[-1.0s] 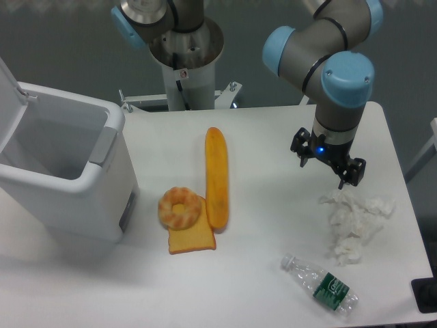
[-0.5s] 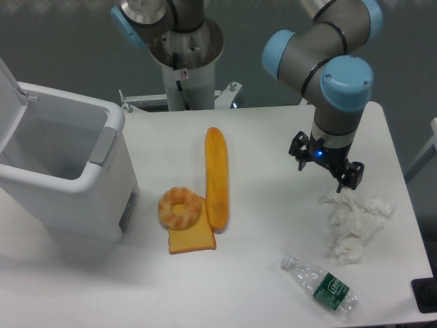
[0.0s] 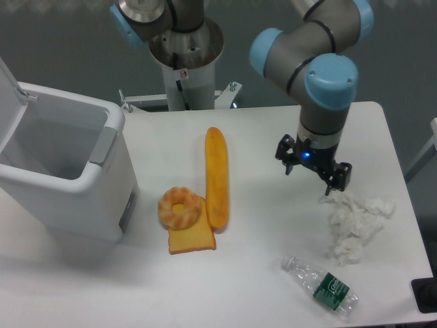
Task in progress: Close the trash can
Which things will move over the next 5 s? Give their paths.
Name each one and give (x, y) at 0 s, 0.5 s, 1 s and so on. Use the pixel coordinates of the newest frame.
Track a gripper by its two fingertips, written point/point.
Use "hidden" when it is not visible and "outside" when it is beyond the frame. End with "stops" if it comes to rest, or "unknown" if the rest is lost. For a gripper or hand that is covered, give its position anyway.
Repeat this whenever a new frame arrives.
white trash can lid: (7, 104) (7, 104) (7, 104) (7, 104) (7, 104) (7, 104) (7, 104) (7, 104) (8, 98) (11, 100) (36, 123)
gripper: (329, 193)/(292, 173) (289, 184)/(251, 168) (234, 149)/(197, 134) (174, 106)/(136, 90) (83, 85)/(48, 61) (43, 71)/(10, 42) (18, 68)/outside (17, 74)/outside (38, 79)/outside (72, 90)/(28, 64) (106, 127)/(62, 105)

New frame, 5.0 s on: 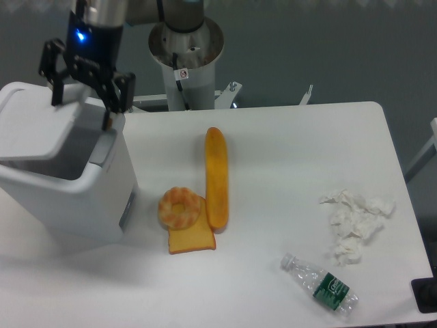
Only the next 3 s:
white trash can lid: (36, 123) (46, 131) stops
gripper: (106, 127)/(62, 105) (127, 150)/(83, 131) (130, 155)/(87, 137) (130, 155)/(86, 136) (131, 156)/(87, 138) (184, 149)/(134, 137) (307, 166)/(261, 157)

